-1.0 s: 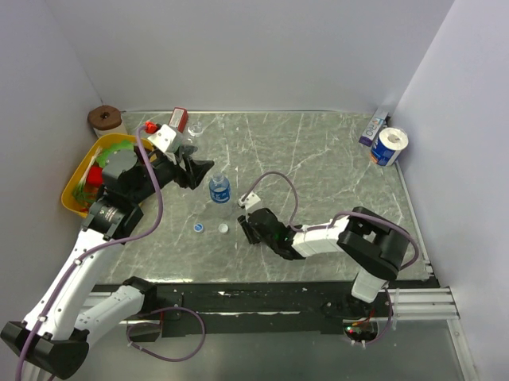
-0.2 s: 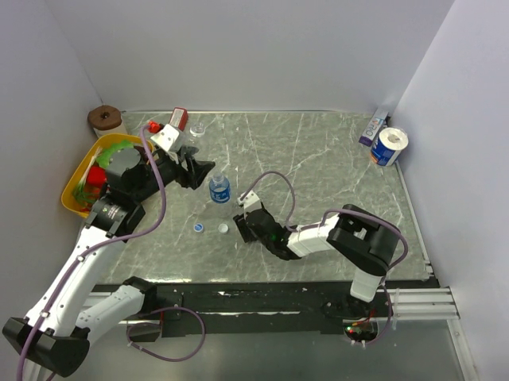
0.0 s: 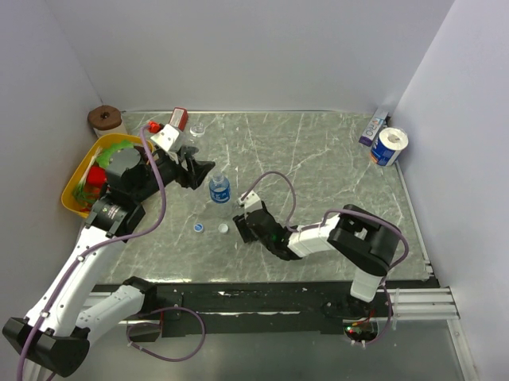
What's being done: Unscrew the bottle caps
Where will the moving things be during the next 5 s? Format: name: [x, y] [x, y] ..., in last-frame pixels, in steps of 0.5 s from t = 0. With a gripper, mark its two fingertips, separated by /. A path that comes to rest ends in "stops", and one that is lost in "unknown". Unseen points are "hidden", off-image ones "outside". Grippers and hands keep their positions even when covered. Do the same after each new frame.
clear plastic bottle: [192, 147] [208, 161] [225, 174] [227, 175] [227, 175] [227, 175] [259, 162] [279, 163] [267, 177] [254, 183] [249, 188]
robot's left gripper: [199, 150]/[214, 162] [204, 154]/[219, 168] [233, 173]/[243, 191] [234, 173]/[243, 191] [234, 173]/[243, 191] [232, 171]/[244, 193] [225, 161]/[241, 189] [155, 133]/[184, 139] [134, 138]/[165, 135] stops
robot's right gripper: [241, 227]/[256, 217] [262, 187]/[284, 177] [262, 135]/[279, 121] [231, 161]/[245, 150] [226, 164]/[237, 155] [229, 160]/[235, 155] [252, 148]/[260, 142] [280, 142]/[290, 137] [261, 167]/[270, 163] [242, 176]/[250, 171] [241, 176]/[249, 171]

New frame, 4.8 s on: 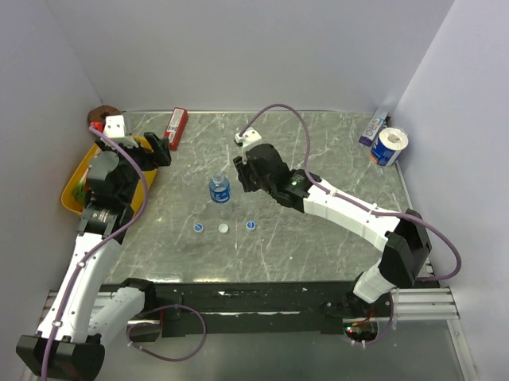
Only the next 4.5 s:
robot's right gripper: [241, 177]/[249, 172] [242, 176]/[250, 172] [243, 178]/[251, 174] [242, 178]/[251, 173] [241, 182]/[256, 174] [238, 183]/[260, 173] [239, 179]/[262, 168] [256, 155]/[280, 149] [319, 142]/[346, 143] [327, 153]/[355, 155]

